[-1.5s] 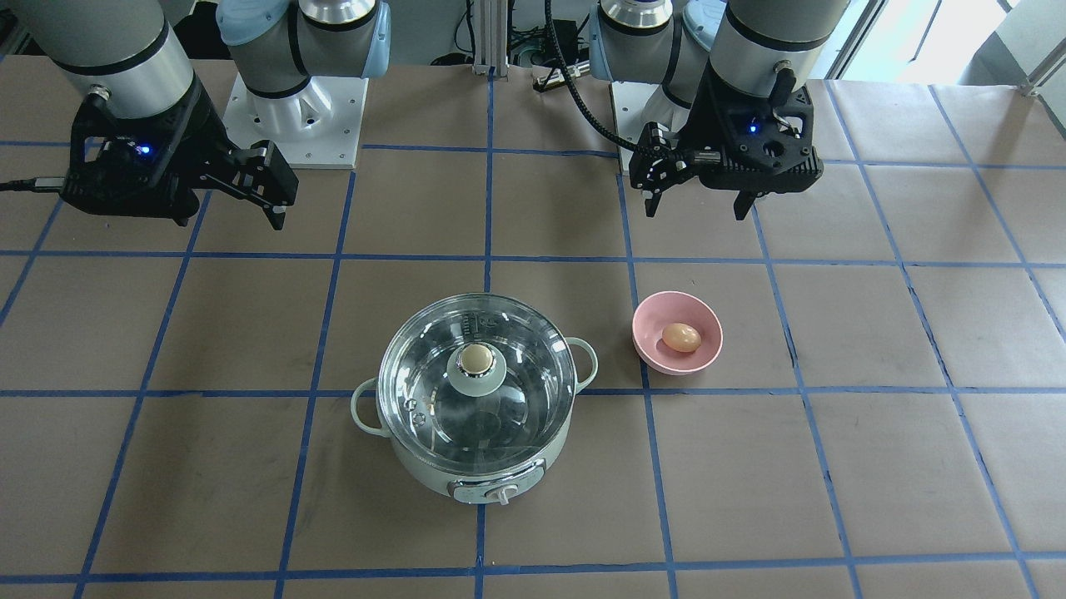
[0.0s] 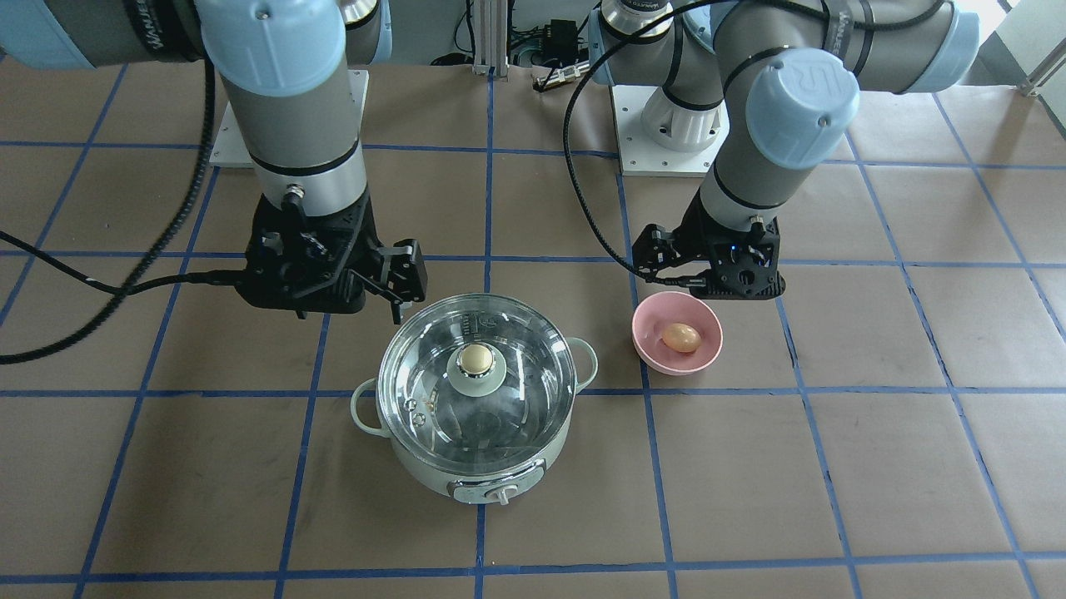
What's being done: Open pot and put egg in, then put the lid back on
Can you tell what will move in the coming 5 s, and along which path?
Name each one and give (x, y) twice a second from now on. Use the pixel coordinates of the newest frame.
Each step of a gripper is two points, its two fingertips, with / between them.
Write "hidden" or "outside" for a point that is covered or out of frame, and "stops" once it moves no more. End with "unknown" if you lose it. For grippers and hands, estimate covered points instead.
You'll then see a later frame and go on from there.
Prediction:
glass pot lid: (476, 379) (476, 379) (476, 379) (476, 379) (477, 379) (478, 379) (411, 355) (317, 321) (223, 287) (191, 283) (163, 282)
robot's left gripper: (718, 275)/(651, 276) (715, 327)/(655, 328) (699, 324)/(644, 326) (699, 324)/(644, 326) (697, 327)/(642, 329) (696, 329)/(642, 331) (692, 332)/(645, 334) (685, 333)/(650, 334) (699, 328)/(661, 330) (693, 327)/(651, 330) (598, 359)/(551, 363)
robot's right gripper: (389, 319)/(301, 313) (480, 371)/(399, 363) (505, 386)/(428, 381) (511, 387)/(437, 382) (508, 382)/(442, 378) (499, 379)/(459, 378) (499, 363)/(458, 362) (409, 319)/(363, 319) (247, 276)/(195, 277) (150, 267)/(95, 271) (143, 267)/(89, 270)

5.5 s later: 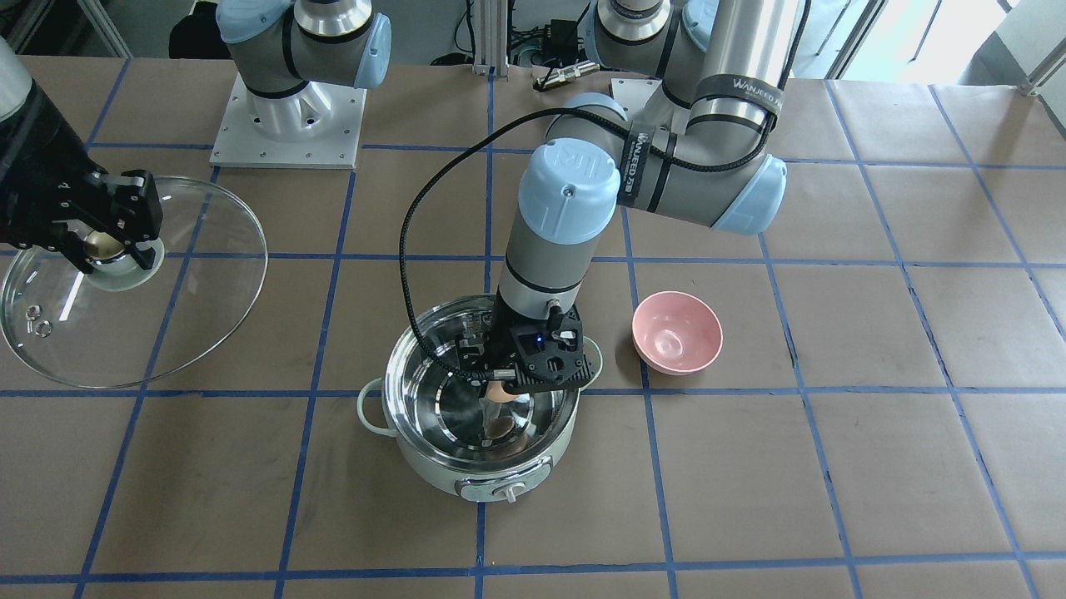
glass pot lid: (133, 281) (135, 280) (138, 279) (163, 281) (256, 293) (359, 317) (447, 342) (461, 354) (474, 366) (480, 373) (481, 376)
robot's left gripper: (522, 394)/(478, 399) (510, 396)/(468, 402) (520, 387)/(456, 394) (535, 318)/(463, 324) (573, 197)/(496, 200) (630, 176)/(549, 173) (737, 208)/(653, 201) (764, 216)/(680, 209) stops
robot's right gripper: (146, 267)/(92, 270) (147, 265)/(94, 269) (147, 266)/(94, 269) (156, 265)/(103, 267) (247, 274)/(197, 272) (397, 310)/(351, 305) (471, 336)/(429, 330) (494, 351)/(454, 345) (498, 365)/(458, 359) (499, 371)/(460, 365) (501, 377)/(462, 372)

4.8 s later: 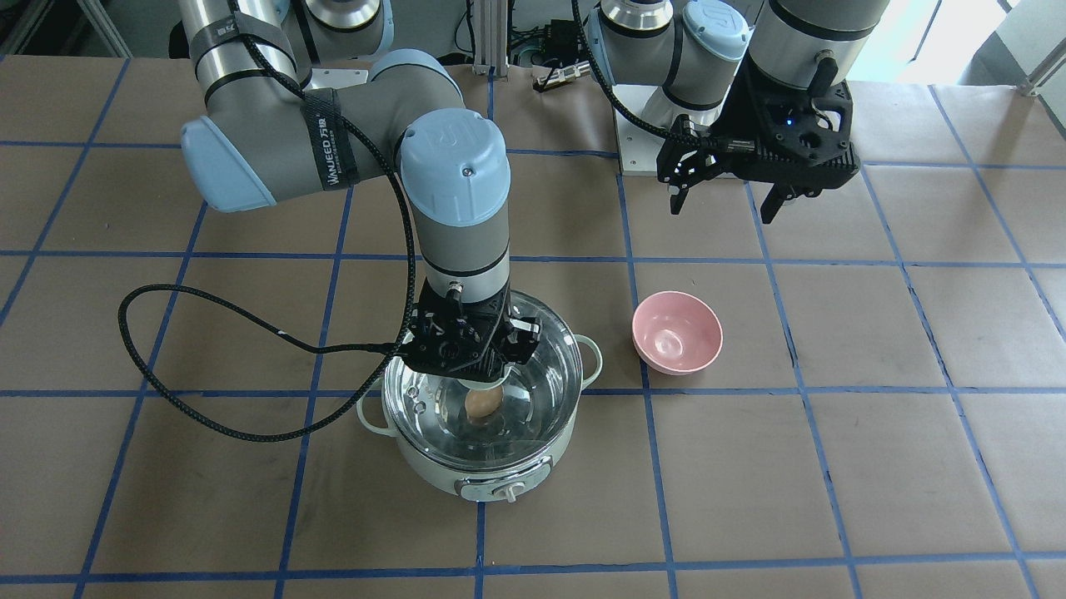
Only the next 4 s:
robot's right gripper: (501, 376)/(462, 370) (501, 378)/(462, 372) (501, 380)/(462, 374) (501, 381)/(463, 375) (501, 381)/(463, 375) (511, 380)/(452, 370) (504, 349)/(434, 337) (419, 293)/(336, 278) (301, 247)/(209, 236)

